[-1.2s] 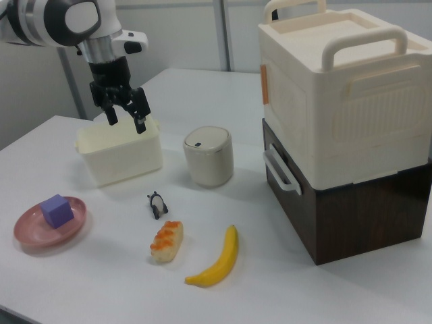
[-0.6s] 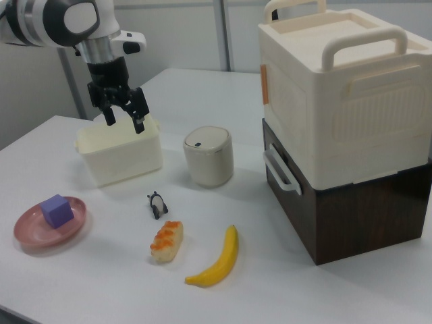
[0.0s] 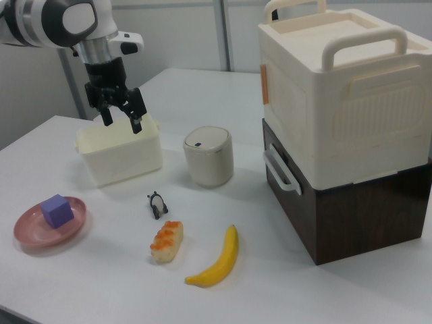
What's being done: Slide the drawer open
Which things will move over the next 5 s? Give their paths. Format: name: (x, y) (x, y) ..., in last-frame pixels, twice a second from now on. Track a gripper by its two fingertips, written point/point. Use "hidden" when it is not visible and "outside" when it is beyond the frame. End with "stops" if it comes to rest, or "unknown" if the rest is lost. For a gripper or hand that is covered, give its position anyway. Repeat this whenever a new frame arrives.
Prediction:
black robot gripper: (108, 125)/(137, 132) (103, 128)/(132, 135) (102, 132)/(135, 137) (119, 141)/(158, 139) (172, 156)/(209, 146) (208, 165)/(244, 149) (225, 173)/(259, 154) (232, 179)/(266, 160) (234, 180)/(268, 162) (245, 183)/(276, 164) (254, 183)/(279, 167)

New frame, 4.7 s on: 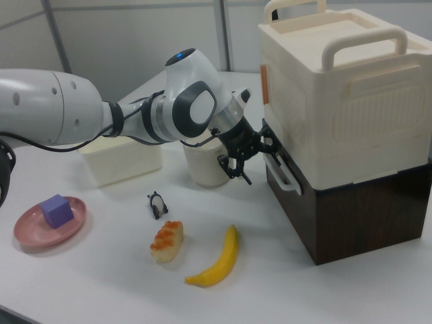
dark wooden drawer with white handle: (324, 167) (323, 167) (322, 167) (323, 167) (326, 167) (334, 169) (339, 170) (335, 171) (323, 174) (309, 177) (296, 180)
dark wooden cabinet: (343, 184) (343, 184) (343, 184) (343, 184) (345, 184) (353, 185) (359, 186) (359, 186) (357, 186) (354, 186) (352, 186)
large cream box with handles: (346, 96) (346, 96) (346, 96) (347, 96) (348, 96) (357, 96) (365, 97) (365, 97) (362, 97) (360, 97) (357, 97)
black robot gripper: (250, 184)/(280, 165) (257, 181)/(278, 168) (265, 178)/(276, 171) (270, 176)/(276, 172) (272, 177)/(278, 173) (280, 179)/(286, 175) (284, 181)/(290, 176) (279, 182)/(285, 177) (260, 182)/(270, 175) (238, 181)/(253, 173) (215, 179)/(234, 170)

